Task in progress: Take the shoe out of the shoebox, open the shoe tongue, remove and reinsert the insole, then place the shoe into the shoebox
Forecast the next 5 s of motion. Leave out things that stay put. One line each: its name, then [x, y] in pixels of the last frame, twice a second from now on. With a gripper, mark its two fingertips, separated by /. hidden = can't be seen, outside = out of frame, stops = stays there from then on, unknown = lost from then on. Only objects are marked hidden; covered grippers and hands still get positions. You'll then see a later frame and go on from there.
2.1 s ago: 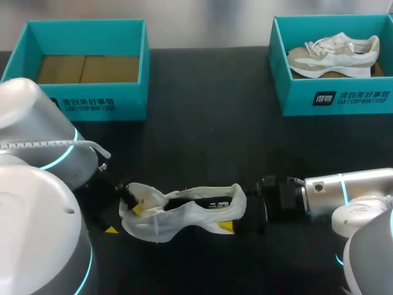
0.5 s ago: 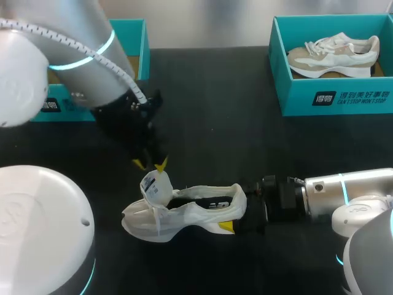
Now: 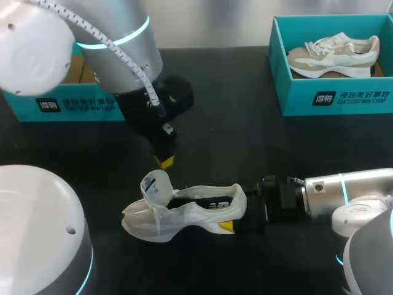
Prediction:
robot's left gripper: [166, 161]/[166, 161] [167, 161]/[168, 161] [183, 176]/[183, 176] [183, 184]/[183, 185] [192, 184]/[192, 185] [208, 189]/[207, 190] [211, 192]/[210, 193] [217, 200]/[217, 200] [209, 205]/[209, 205] [197, 215]/[197, 216] [192, 211]/[190, 225]

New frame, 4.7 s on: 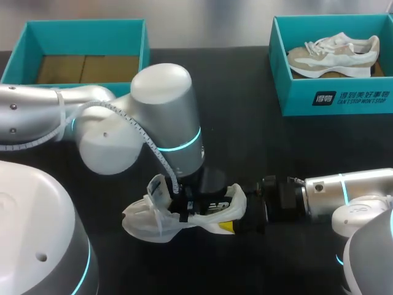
blue and black insole: [185, 209] [185, 209] [186, 209] [186, 207] [186, 206] [186, 206] [186, 204] [187, 200] [187, 198] [189, 195] [200, 191]
robot's left gripper: [194, 217]/[194, 219] [192, 210]/[190, 225] [192, 205]/[191, 219] [193, 203]/[193, 208] [195, 202]/[195, 203] [192, 199]/[192, 200] [186, 197]/[186, 198] [188, 194]/[188, 195] [189, 189]/[189, 190] [189, 186]/[189, 187] [201, 182]/[201, 184]

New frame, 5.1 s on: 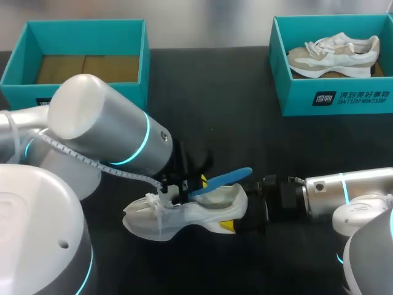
blue and black insole: [202, 190] [209, 190] [212, 191] [212, 191] [212, 191] [212, 191] [212, 191] [213, 190] [214, 188] [218, 184] [226, 175]
robot's left gripper: [202, 181]/[203, 182] [214, 183]/[214, 184] [218, 176]/[220, 196] [215, 170]/[221, 200] [215, 169]/[224, 196] [217, 173]/[225, 193] [220, 172]/[227, 190] [223, 173]/[228, 188] [225, 179]/[227, 184] [230, 178]/[231, 180] [242, 166]/[243, 168]

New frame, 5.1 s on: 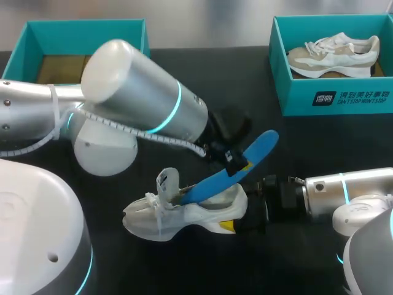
blue and black insole: [228, 172] [238, 155] [240, 141] [242, 126] [234, 99] [211, 82] [201, 79] [191, 77] [181, 75] stops
robot's left gripper: [247, 161]/[248, 163] [272, 143]/[272, 145] [278, 122]/[278, 124] [256, 120]/[256, 122] [250, 90]/[250, 92] [219, 69]/[219, 71] [200, 65]/[200, 67] [188, 57]/[188, 59] stops
robot's right gripper: [217, 220]/[218, 195] [217, 220]/[218, 195] [217, 220]/[218, 195] [217, 220]/[218, 195] [217, 220]/[218, 195] [217, 220]/[218, 195] [217, 220]/[218, 195] [217, 220]/[218, 195] [218, 221]/[220, 194] [224, 221]/[227, 191] [231, 218]/[233, 189]

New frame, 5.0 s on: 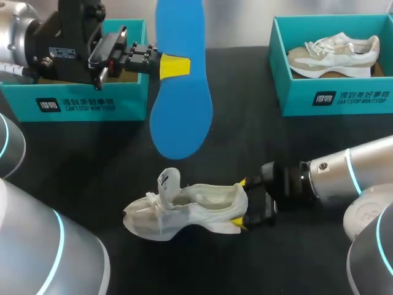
robot's right gripper: [230, 219]/[233, 189] [233, 213]/[236, 184] [234, 209]/[238, 180] [229, 208]/[235, 179] [227, 210]/[233, 179] [223, 209]/[228, 178] [220, 197]/[223, 166] [214, 193]/[214, 163] [209, 198]/[207, 169] [206, 189]/[205, 181] [205, 186]/[205, 184]

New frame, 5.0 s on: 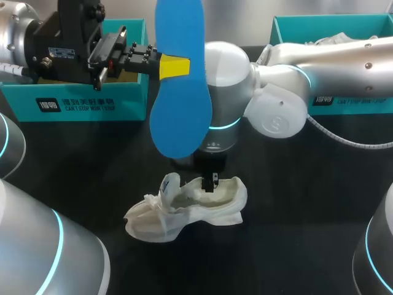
white sneaker: [185, 208] [184, 189] [183, 176] [185, 175] [192, 173] [192, 175] [201, 180] [205, 183] stops
robot's right gripper: [205, 186]/[205, 184] [208, 175]/[208, 174] [206, 169]/[207, 168] [205, 175]/[206, 175] [206, 180]/[207, 180] [204, 184]/[205, 184] [213, 191]/[214, 191] [217, 195]/[218, 195] [213, 193]/[225, 194] [204, 176]/[239, 182] [217, 170]/[252, 177]

